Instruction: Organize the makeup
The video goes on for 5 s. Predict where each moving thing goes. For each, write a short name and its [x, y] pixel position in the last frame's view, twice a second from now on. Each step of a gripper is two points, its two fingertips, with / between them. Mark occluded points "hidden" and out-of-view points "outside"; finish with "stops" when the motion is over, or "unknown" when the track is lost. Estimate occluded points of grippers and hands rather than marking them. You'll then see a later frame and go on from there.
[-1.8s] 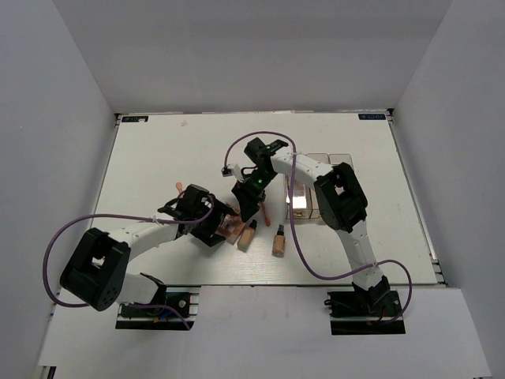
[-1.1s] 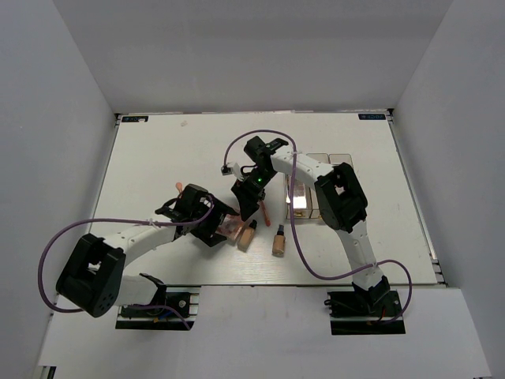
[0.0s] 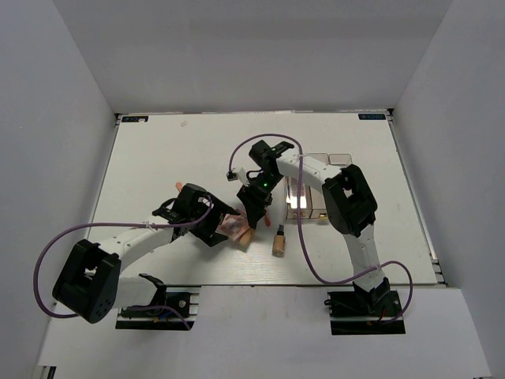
robot's left gripper: [227, 236]/[239, 214] [229, 237]/[241, 215] [231, 237]/[243, 216] [231, 239]/[242, 217] [225, 237]/[236, 214] [204, 221]/[218, 201] [195, 223]/[211, 204] stops
robot's right gripper: [249, 226]/[253, 217] [250, 226]/[254, 216] [252, 231]/[257, 219] [253, 228]/[259, 216] [260, 220]/[266, 206] [279, 231]/[271, 208] [264, 216]/[257, 198] [262, 220]/[254, 205] [262, 226]/[252, 212] [259, 223]/[251, 212] [258, 221]/[252, 212]

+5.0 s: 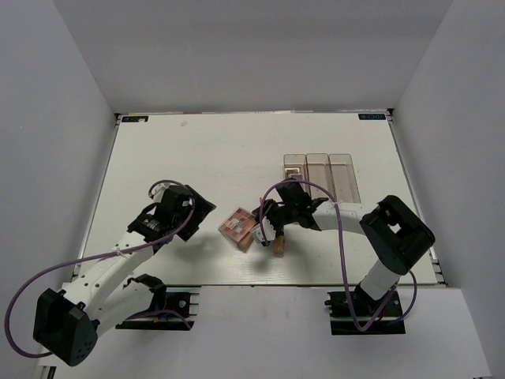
square pink eyeshadow palette: [239, 224] [238, 223] [238, 222] [234, 212] [234, 191] [263, 153] [285, 159] [299, 166] [304, 163] [304, 160] [299, 162]
robot's left gripper: [198, 226]/[213, 206] [199, 226]/[214, 206] [199, 226]/[215, 207] [195, 226]/[210, 206] [185, 218]/[200, 197] [185, 214]/[200, 194] [193, 211]/[209, 192] [194, 212]/[210, 194] stops
robot's right gripper: [258, 221]/[252, 212] [255, 218]/[252, 214] [253, 214]/[252, 212] [251, 207]/[250, 204] [251, 185]/[250, 181] [278, 154]/[279, 150] [299, 173]/[302, 170] [309, 174]/[312, 172] [312, 170]/[315, 169] [310, 167]/[313, 166] [305, 169]/[309, 168]

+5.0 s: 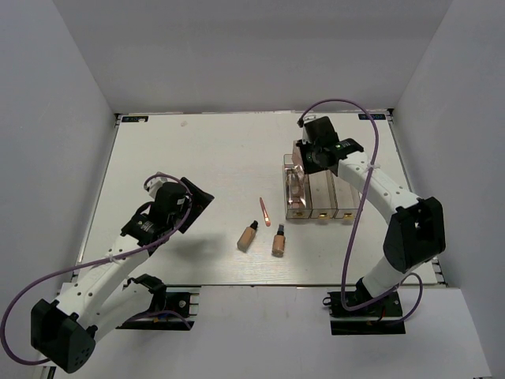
square pink eyeshadow palette: [299, 162] [301, 164] [293, 174] stops
robot's left gripper: [195, 215]/[211, 197] [195, 215]/[211, 196] [195, 215]/[211, 196] [195, 215]/[211, 197] [195, 216]/[212, 197] [203, 214]/[219, 196] [212, 211]/[229, 194] [213, 209]/[230, 193] [213, 209]/[230, 193] [220, 207]/[237, 190] [224, 204]/[240, 188]
robot's right gripper: [305, 168]/[309, 167] [306, 170]/[309, 169] [298, 175]/[302, 174] [296, 183]/[302, 180] [296, 184]/[306, 179] [294, 187]/[305, 180] [291, 190]/[302, 184] [287, 186]/[298, 181] [285, 188]/[297, 184] [288, 192]/[300, 187] [284, 190]/[301, 184]

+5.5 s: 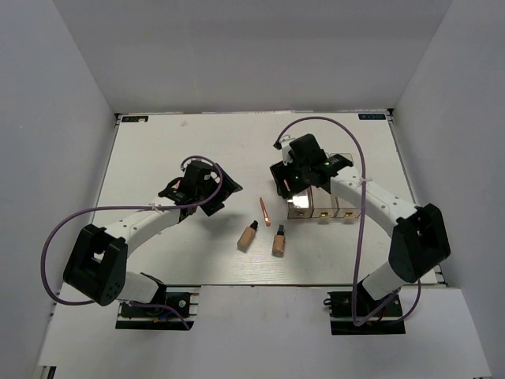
tan foundation bottle with black cap: [247, 236] [247, 236] [247, 236] [246, 235] [246, 235] [249, 184] [310, 170] [324, 176] stops
robot's left gripper: [224, 204]/[240, 188] [209, 192]/[216, 187] [180, 212]/[199, 198] [174, 219]/[193, 204] [172, 220]/[190, 206] [192, 188]/[203, 183] [237, 192]/[251, 190] [253, 203]/[269, 202] [260, 209]/[277, 210] stops
robot's right gripper: [279, 192]/[294, 183] [266, 213]/[265, 201] [270, 242]/[253, 225] [252, 241]/[239, 227] [248, 239]/[241, 232] [251, 185]/[250, 175] [307, 173]/[314, 169] [323, 175]/[332, 172] [321, 176]/[330, 174] stops

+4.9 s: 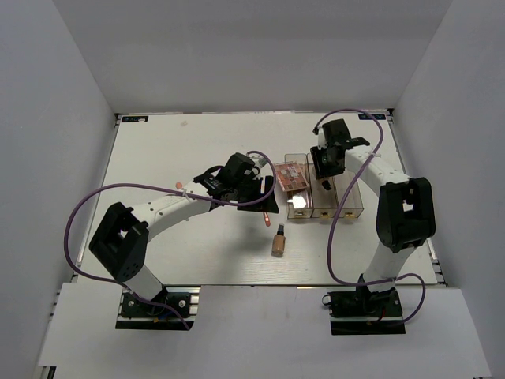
tan foundation bottle with black cap: [323, 178] [320, 189] [320, 188] stops
tan foundation bottle with black cap: [279, 241] [279, 241] [279, 241] [278, 241] [277, 239] hidden hidden [327, 198] [328, 204] stops
robot's left gripper: [260, 209]/[278, 211] [260, 210]/[278, 211] [271, 215]/[289, 218] [270, 235]/[288, 241] [271, 243]/[282, 247] [304, 196]/[316, 198] [314, 184]/[325, 184] [318, 184]/[333, 183] [322, 181]/[331, 180] [264, 157]/[274, 154] [193, 203]/[213, 193]
robot's right gripper: [318, 177]/[328, 175] [317, 180]/[328, 177] [319, 168]/[323, 166] [322, 155]/[332, 153] [325, 159]/[336, 157] [334, 156]/[338, 155] [343, 156]/[346, 156] [342, 160]/[345, 160] [338, 160]/[343, 160] [306, 182]/[310, 175] [256, 195]/[260, 189]

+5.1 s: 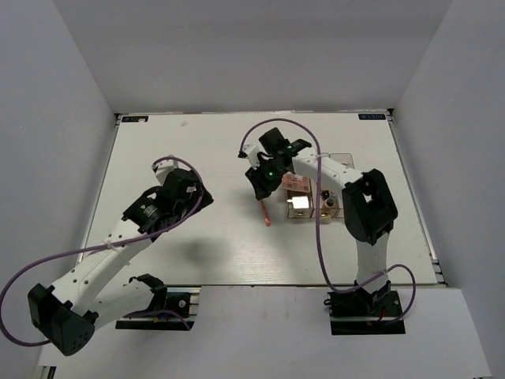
tapered rose-gold makeup brush: [265, 212] [265, 212] [265, 212] [268, 210] [298, 169] [333, 148] [347, 173] [342, 180] stops
slim pink makeup brush: hidden hidden hidden hidden hidden [183, 197] [183, 197] [183, 197] [184, 196] [186, 194] [232, 163]
robot's left gripper: [190, 206]/[209, 195] [183, 215]/[203, 203] [183, 215]/[203, 203] [181, 214]/[200, 202] [174, 204]/[193, 193] [174, 197]/[193, 188] [176, 195]/[194, 187] [177, 198]/[193, 191] [180, 200]/[189, 197] [184, 198]/[186, 197] [231, 166]/[233, 166]
robot's right gripper: [258, 198]/[263, 192] [263, 206]/[270, 201] [261, 207]/[268, 203] [262, 208]/[263, 207] [264, 159]/[265, 158] [335, 145]/[336, 144] [342, 168]/[349, 167] [334, 173]/[344, 170] [331, 164]/[341, 162] [320, 163]/[338, 158] [328, 142]/[336, 138]

